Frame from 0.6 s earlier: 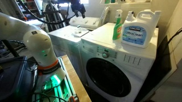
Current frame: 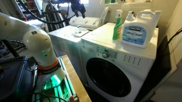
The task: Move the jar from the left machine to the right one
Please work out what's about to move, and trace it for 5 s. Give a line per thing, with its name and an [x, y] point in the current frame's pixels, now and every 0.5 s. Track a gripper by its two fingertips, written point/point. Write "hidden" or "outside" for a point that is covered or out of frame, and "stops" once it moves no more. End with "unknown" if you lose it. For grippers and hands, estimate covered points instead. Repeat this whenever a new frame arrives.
small clear jar with dark lid: [79, 29] [79, 29] [79, 29] [79, 29] [79, 29] [79, 29] [79, 29] [79, 29] [79, 29] [79, 29] [81, 26]
gripper: [85, 18]/[79, 17] [92, 12]/[84, 13] [83, 6]/[77, 7] [81, 9]/[75, 9] [76, 17]/[70, 18] [78, 24]/[72, 24] [80, 22]/[75, 24] [80, 24]/[74, 26] [81, 26]/[76, 27] [80, 27]/[77, 28] [82, 25]/[79, 26]

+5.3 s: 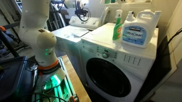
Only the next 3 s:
small clear jar with dark lid: [83, 19] [88, 19] [96, 23] [100, 26] [103, 26] [105, 27] [105, 28]
gripper: [84, 18]/[81, 18] [88, 18]/[84, 18] [99, 22]/[95, 22] [102, 24]/[99, 23] [108, 23]/[105, 23] [107, 25]/[104, 25] [108, 22]/[103, 22]

